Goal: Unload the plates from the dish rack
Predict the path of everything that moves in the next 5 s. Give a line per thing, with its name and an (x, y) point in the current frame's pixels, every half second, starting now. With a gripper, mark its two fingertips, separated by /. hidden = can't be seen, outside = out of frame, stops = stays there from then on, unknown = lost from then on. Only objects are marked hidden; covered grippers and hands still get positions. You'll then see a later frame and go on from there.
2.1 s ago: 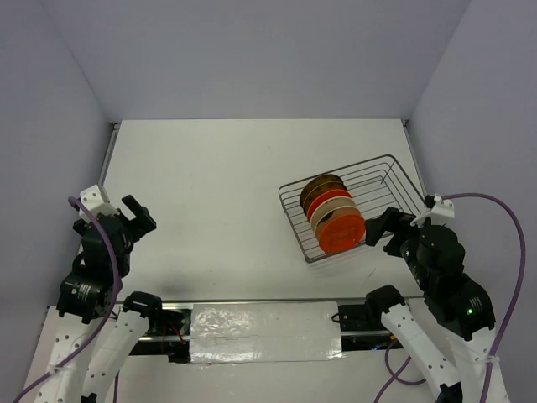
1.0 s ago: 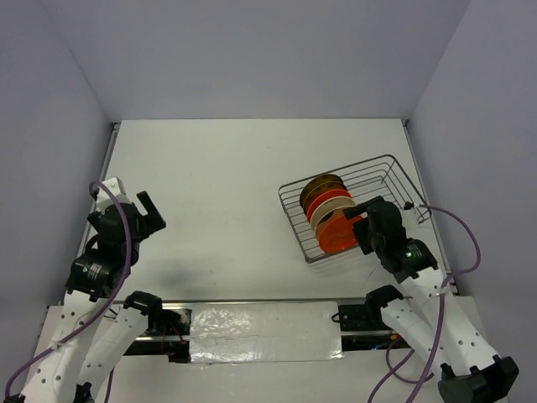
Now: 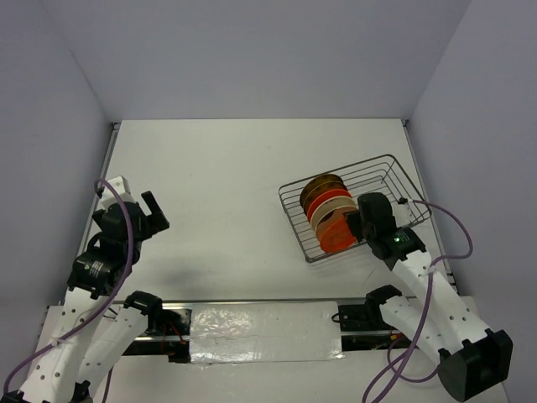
orange plate: (341, 233) (340, 208) (309, 185) (241, 205) (221, 199) (211, 185) (212, 188) stops
cream plate with dark patch: (336, 221) (339, 221) (339, 221) (339, 221) (339, 221) (339, 221) (339, 221) (339, 220) (340, 218) (340, 214) (315, 192)
robot's left gripper: (129, 222)/(160, 210) (131, 220)/(162, 209) (149, 175)/(174, 160) (185, 194)/(207, 180) (205, 193)/(205, 193) (193, 180)/(193, 180) (181, 190)/(199, 173) (152, 189)/(178, 178) (157, 213)/(185, 206) (157, 213)/(185, 206) (160, 192)/(187, 184)
robot's right gripper: (347, 214)/(348, 217) (356, 202)/(356, 203) (288, 161)/(288, 161) (237, 229)/(237, 228) (219, 229)/(223, 207) (279, 169)/(311, 166) (328, 184)/(345, 203) (342, 199)/(352, 218) (342, 203)/(344, 207) (347, 198)/(348, 199) (331, 162)/(332, 162)

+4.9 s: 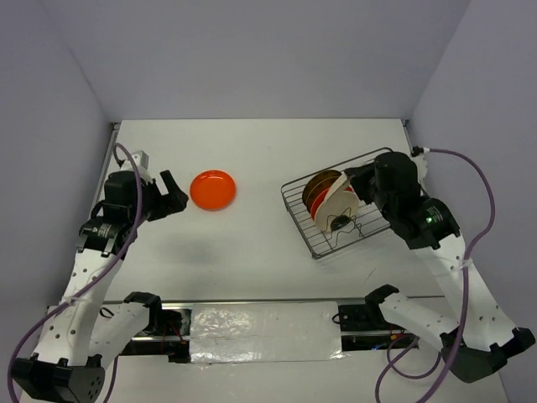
cream plate with dark patch: (336, 189) (252, 201) (225, 200) (226, 209) (235, 229) (241, 244) stops
robot's left gripper: (159, 204)/(186, 196) (183, 182)/(202, 168) (197, 203)/(206, 196) (204, 214)/(204, 214) (216, 241)/(227, 233) (205, 230)/(226, 218) (180, 224)/(206, 216) (181, 232)/(207, 225) stops
robot's right gripper: (346, 171)/(347, 172) (243, 219)/(243, 218) (221, 220)/(221, 219) (242, 205)/(266, 181) (314, 161)/(337, 179) (324, 173)/(334, 189) (332, 184)/(338, 195) (331, 186)/(337, 195) (333, 178)/(339, 188) (333, 180)/(338, 189) (337, 191)/(341, 200)

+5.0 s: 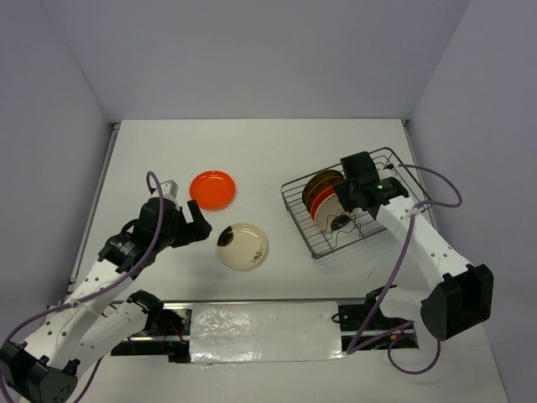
cream plate with dark patch: (336, 212) (336, 212) (337, 212) (335, 198) (293, 174) (255, 201) (237, 223) (236, 239) (242, 244) stops
robot's left gripper: (184, 233)/(210, 227) (186, 233)/(212, 228) (186, 233)/(212, 228) (186, 234)/(212, 228) (185, 206)/(208, 198) (187, 208)/(207, 195) (211, 209)/(211, 209) (217, 235)/(217, 235) (213, 236)/(234, 226) (189, 214)/(214, 209) (186, 224)/(212, 222)
robot's right gripper: (337, 190)/(341, 199) (333, 188)/(337, 196) (335, 195)/(336, 196) (339, 187)/(339, 187) (313, 150)/(314, 150) (258, 240)/(258, 240) (225, 243)/(225, 240) (274, 190)/(305, 176) (299, 182)/(326, 189) (325, 180)/(339, 196) (331, 181)/(339, 192)

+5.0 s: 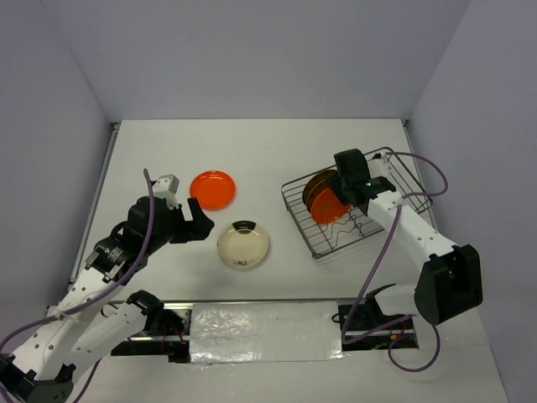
orange plate: (332, 204) (333, 205) (332, 185) (254, 185) (236, 202) (212, 182) (207, 180) (212, 185) stops
robot's left gripper: (186, 224)/(212, 222) (186, 224)/(212, 223) (181, 217)/(208, 212) (188, 191)/(208, 174) (199, 212)/(216, 200) (196, 193)/(197, 192) (186, 178)/(187, 178) (182, 188)/(202, 172) (166, 184)/(193, 176) (158, 209)/(187, 203) (159, 207)/(188, 201)
robot's right gripper: (331, 181)/(339, 192) (333, 189)/(334, 190) (337, 168)/(337, 169) (257, 209)/(258, 208) (235, 228)/(235, 227) (240, 240)/(255, 208) (304, 191)/(337, 184) (307, 184)/(336, 189) (329, 171)/(339, 183) (329, 181)/(332, 184) (332, 179)/(332, 179)

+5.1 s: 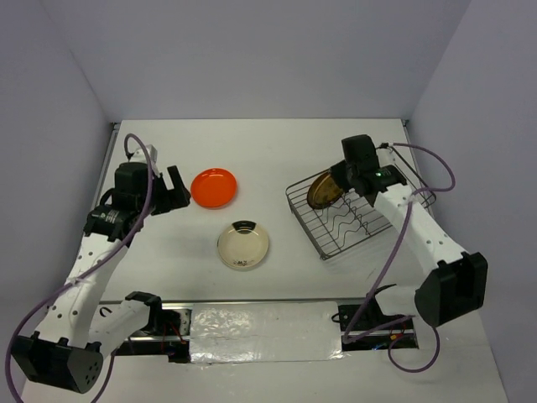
yellow-brown patterned plate: (327, 189) (270, 189) (240, 191) (231, 169) (251, 160) (262, 171) (264, 175) stops
yellow-brown patterned plate: (327, 190) (327, 190) (327, 190) (327, 190) (327, 190) (327, 190) (327, 190) (327, 189) (326, 180) (315, 133) (265, 196)
robot's left gripper: (160, 200)/(188, 194) (196, 165)/(212, 150) (208, 190)/(219, 178) (209, 175)/(209, 175) (234, 155)/(235, 155) (236, 168)/(254, 160) (203, 153)/(228, 144) (181, 197)/(208, 194) (178, 203)/(205, 202) (176, 158)/(200, 146) (219, 182)/(236, 168)
robot's right gripper: (333, 173)/(333, 173) (276, 174)/(277, 174) (238, 216)/(239, 215) (243, 215)/(262, 187) (319, 156)/(349, 160) (310, 168)/(335, 179) (325, 160)/(337, 178) (324, 172)/(326, 177) (331, 168)/(331, 168) (305, 131)/(306, 131) (270, 220)/(271, 219)

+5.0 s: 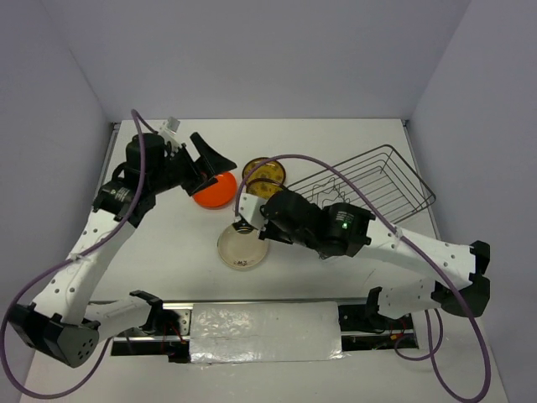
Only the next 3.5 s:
yellow-brown patterned plate: (266, 196) (253, 187) (257, 155) (263, 171) stops
robot's left gripper: (217, 180)/(235, 165) (231, 185)/(231, 185) (238, 151)/(238, 151) (235, 158)/(253, 149) (173, 155)/(202, 145) (109, 215)/(139, 199) (113, 217)/(143, 204) (117, 217)/(148, 205)
robot's right gripper: (273, 220)/(273, 219) (244, 224)/(254, 192) (313, 214)/(342, 198) (318, 228)/(345, 215) (331, 216)/(364, 212) (352, 196)/(384, 202) (374, 203)/(409, 208) (373, 204)/(407, 209)

